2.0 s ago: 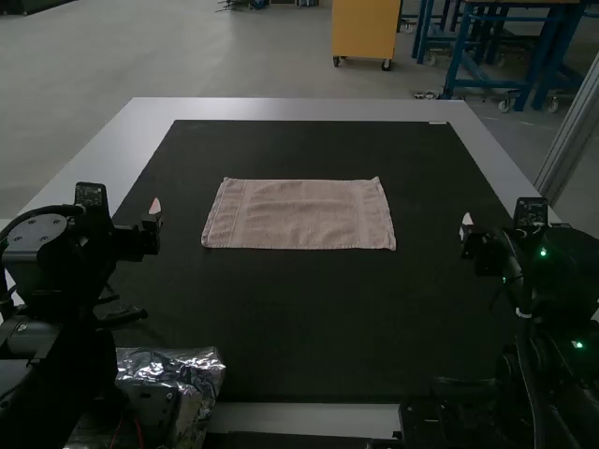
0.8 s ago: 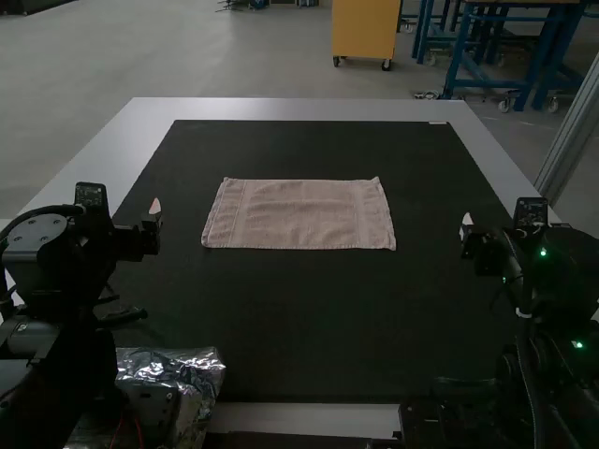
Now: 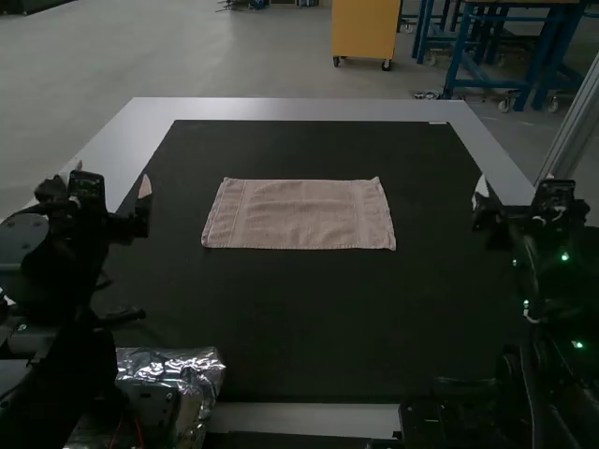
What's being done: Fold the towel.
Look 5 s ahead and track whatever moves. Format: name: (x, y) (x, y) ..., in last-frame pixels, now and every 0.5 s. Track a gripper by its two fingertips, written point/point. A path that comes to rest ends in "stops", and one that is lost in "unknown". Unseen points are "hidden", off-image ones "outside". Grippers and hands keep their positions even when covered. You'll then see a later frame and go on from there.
robot's left gripper: (80, 171)/(142, 182) (60, 141)/(130, 156) (112, 144)/(163, 151) (143, 192)/(186, 196) (173, 186)/(211, 189) (186, 196)/(221, 196) (194, 194)/(228, 193) (197, 189)/(229, 187) (199, 191)/(220, 190) (217, 191)/(217, 191) (217, 181)/(217, 181)
robot's right gripper: (484, 179)/(549, 175) (502, 158)/(576, 147) (467, 142)/(521, 136) (424, 194)/(464, 196) (392, 185)/(428, 183) (379, 191)/(412, 187) (371, 197)/(401, 191) (366, 193)/(395, 187) (372, 191)/(387, 188) (378, 188)/(378, 188) (387, 178)/(387, 178)

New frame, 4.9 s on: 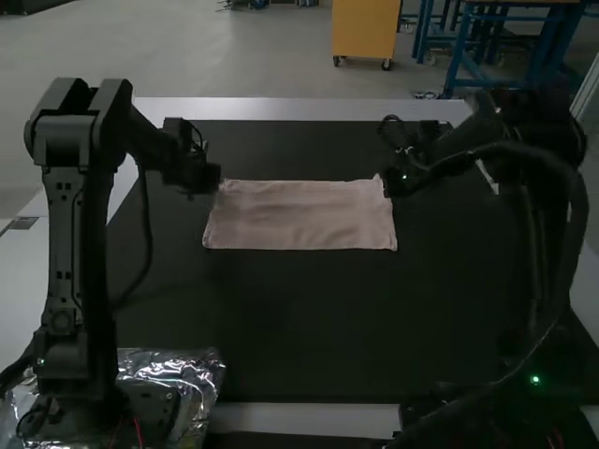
pale pink towel: (300, 215) (302, 217) (303, 219) (304, 222) (303, 228) (302, 235) (305, 234) (307, 233) (342, 226) (330, 226) (318, 226)
robot's left gripper: (217, 187)/(217, 187) (216, 175)/(216, 175) (211, 178)/(211, 178) (204, 190)/(204, 190) (195, 221)/(208, 220) (187, 205)/(222, 201) (187, 200)/(222, 195) (187, 200)/(222, 195) (188, 191)/(222, 187) (197, 186)/(233, 185) (196, 185)/(232, 184)
robot's right gripper: (385, 183)/(385, 183) (390, 178)/(390, 178) (394, 175)/(394, 175) (398, 200)/(398, 200) (393, 227)/(406, 225) (386, 217)/(418, 212) (383, 225)/(414, 220) (384, 232)/(397, 230) (429, 204)/(429, 204) (377, 201)/(377, 201) (322, 202)/(322, 202)

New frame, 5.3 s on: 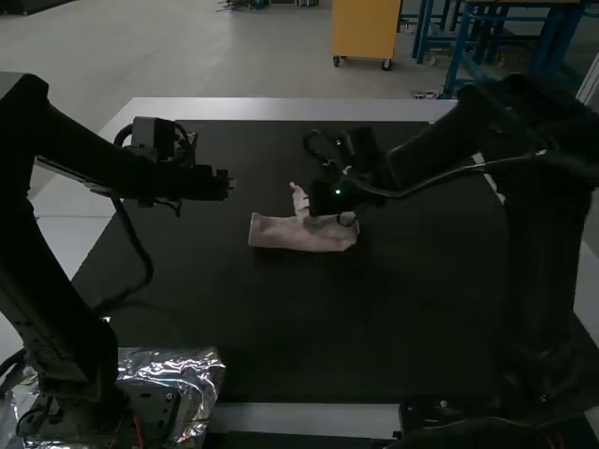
pale pink towel: (311, 225) (300, 228) (296, 230) stops
robot's left gripper: (195, 185)/(232, 184) (184, 184)/(220, 181) (179, 181)/(216, 178) (175, 179)/(213, 177) (175, 179)/(213, 177) (175, 173)/(213, 170) (170, 115)/(213, 114) (116, 42)/(171, 42) (49, 56)/(116, 61) (67, 95)/(136, 109) (120, 169)/(175, 179)
robot's right gripper: (300, 202)/(300, 202) (267, 210)/(273, 209) (274, 177)/(274, 177) (290, 205)/(290, 205) (289, 219)/(289, 219) (287, 209)/(296, 208) (342, 68)/(381, 66) (477, 3)/(540, 2) (571, 38)/outside (539, 79)/outside (495, 171)/(562, 170)

